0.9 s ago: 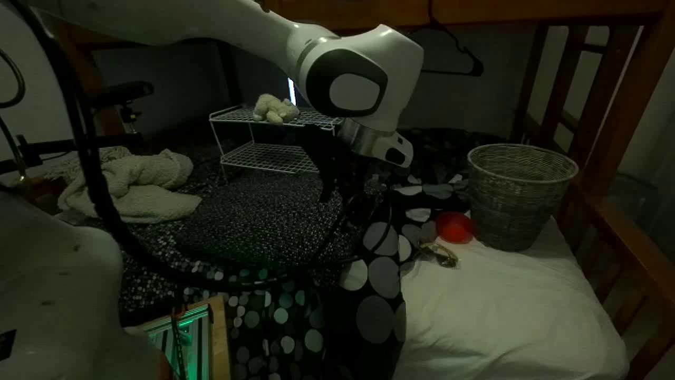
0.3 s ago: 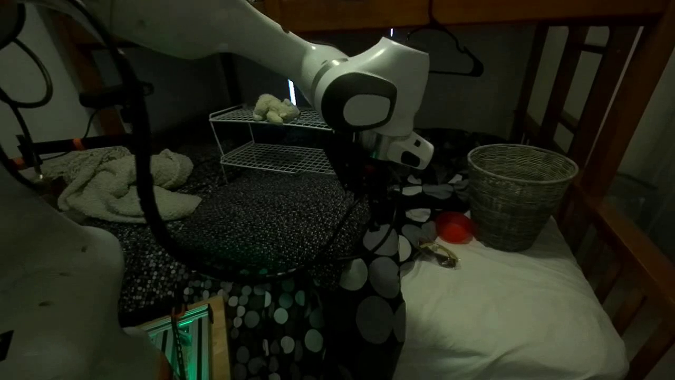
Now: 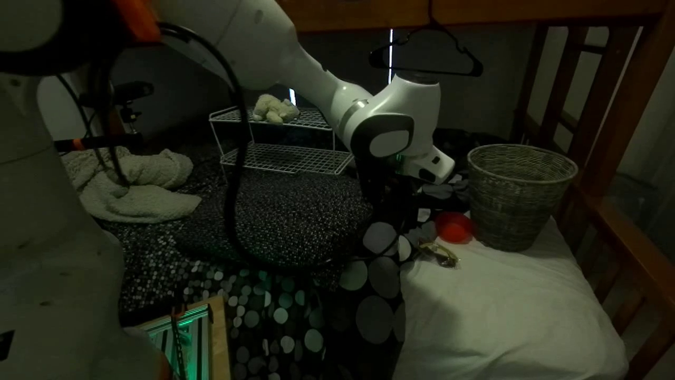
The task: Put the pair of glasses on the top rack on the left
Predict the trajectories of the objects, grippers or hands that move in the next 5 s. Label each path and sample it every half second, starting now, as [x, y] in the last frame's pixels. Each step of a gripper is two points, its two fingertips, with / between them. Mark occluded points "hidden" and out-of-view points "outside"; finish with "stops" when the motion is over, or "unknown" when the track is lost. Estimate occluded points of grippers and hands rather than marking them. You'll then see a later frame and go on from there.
pair of glasses: [438, 254] [438, 254] [438, 254] [438, 254] [440, 254] [447, 253] [455, 229] [441, 190] [406, 147] [388, 126] [376, 114]
gripper: [403, 232]/[394, 206] [411, 241]/[410, 217] [414, 240]/[413, 217] [412, 246]/[410, 223] [420, 253]/[418, 230] [423, 248]/[422, 238] [429, 228]/[428, 225] [413, 186]/[413, 183] [376, 142]/[376, 138] [342, 120]/[340, 116] [338, 110]/[337, 106]

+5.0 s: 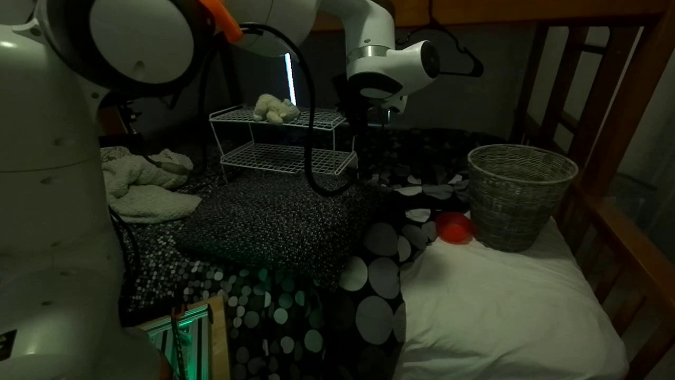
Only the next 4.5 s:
pair of glasses: [376, 114] [363, 98] hidden hidden hidden hidden hidden hidden hidden hidden
black clothes hanger: [427, 51] [427, 51] [427, 51] [428, 51] [430, 51] [426, 52] [423, 52] [419, 51] [418, 47] [460, 104]
gripper: [338, 110]/[337, 106] [307, 92]/[305, 88] [296, 105]/[294, 102] [306, 111]/[304, 108] [312, 116]/[310, 113] [314, 121]/[312, 118] [319, 119]/[317, 116] [321, 117]/[315, 109] [340, 110]/[324, 90] [361, 89]/[345, 67]

